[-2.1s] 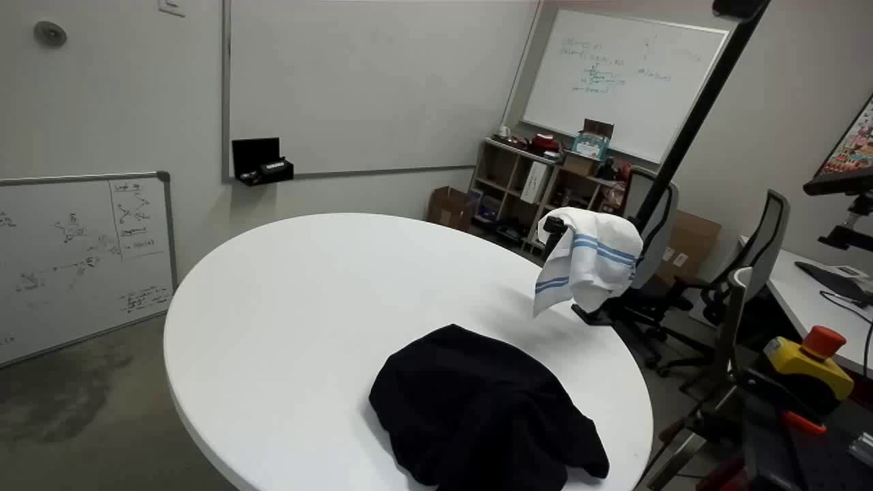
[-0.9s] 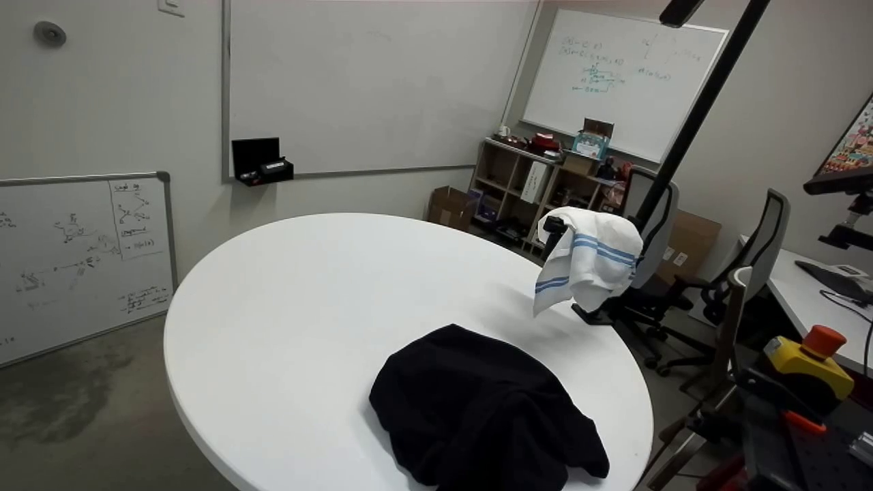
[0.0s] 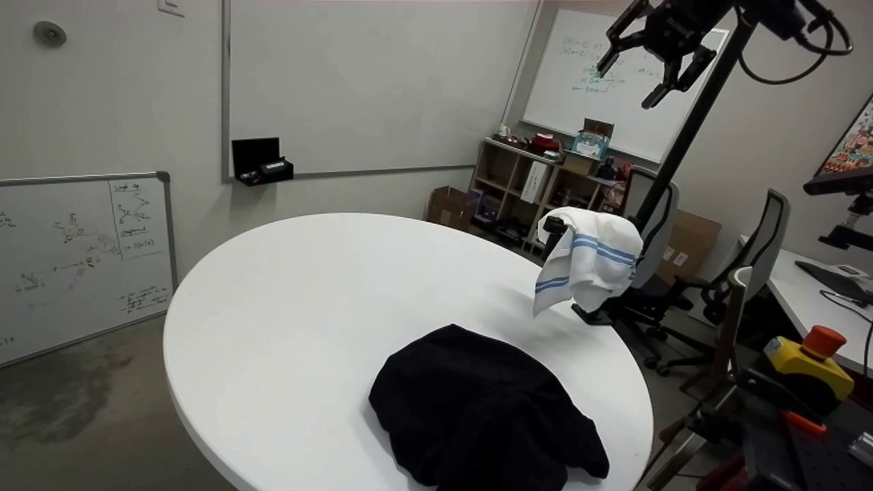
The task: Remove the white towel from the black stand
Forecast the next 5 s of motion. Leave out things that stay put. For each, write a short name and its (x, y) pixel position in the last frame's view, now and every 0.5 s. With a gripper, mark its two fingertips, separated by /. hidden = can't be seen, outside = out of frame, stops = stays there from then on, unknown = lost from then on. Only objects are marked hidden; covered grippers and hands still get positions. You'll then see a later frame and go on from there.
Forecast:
gripper: (641, 107)/(599, 79) (642, 155)/(599, 132) (625, 181)/(586, 157) (617, 214)/(578, 192) (610, 228)/(572, 207) (594, 231)/(570, 218) (589, 231)/(576, 223) (589, 231)/(576, 223) (583, 212)/(570, 204) (569, 171)/(558, 161) (586, 180)/(560, 159)

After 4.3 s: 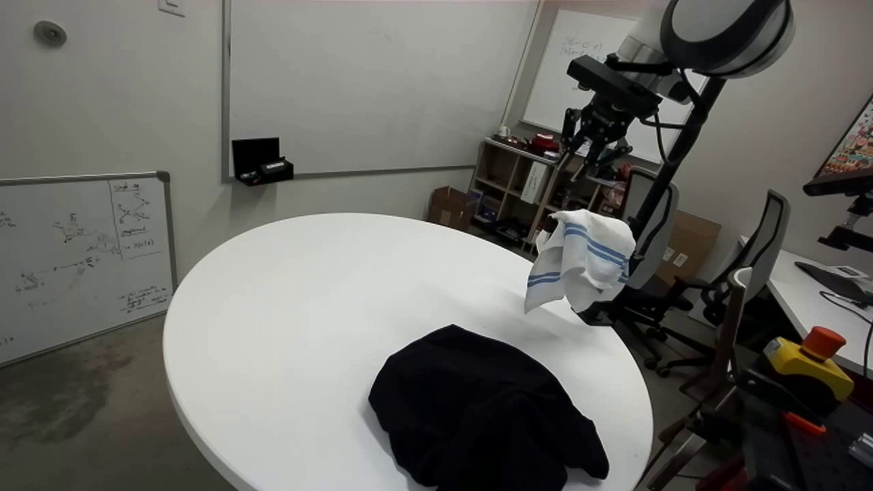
white towel with blue stripes: (582, 259) (582, 259) (582, 259) (582, 259) (582, 259) (582, 259) (581, 250) (568, 205) (529, 150) (513, 156) (484, 190)
gripper: (572, 180)/(560, 171) (578, 174)/(558, 157) (600, 195)/(564, 170) (607, 222)/(570, 200) (594, 231)/(572, 217) (580, 221)/(579, 220) (579, 212)/(578, 211) (571, 154)/(569, 153) (556, 92)/(555, 91) (532, 93)/(530, 91) (511, 135)/(509, 134)

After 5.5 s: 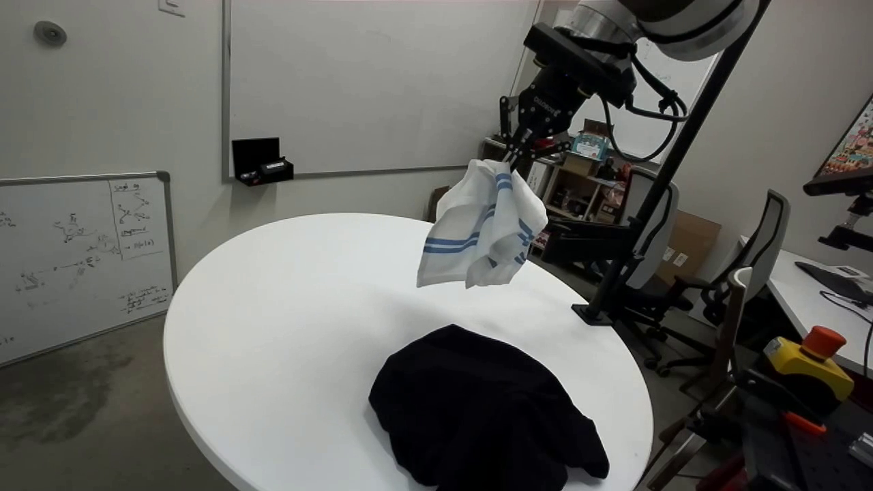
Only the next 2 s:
white towel with blue stripes: (484, 226) (482, 260) (476, 281) (471, 302) (467, 318)
gripper: (501, 174)/(499, 173) (496, 209)/(494, 208) (504, 233)/(489, 226) (519, 233)/(478, 215) (520, 208)/(474, 184)

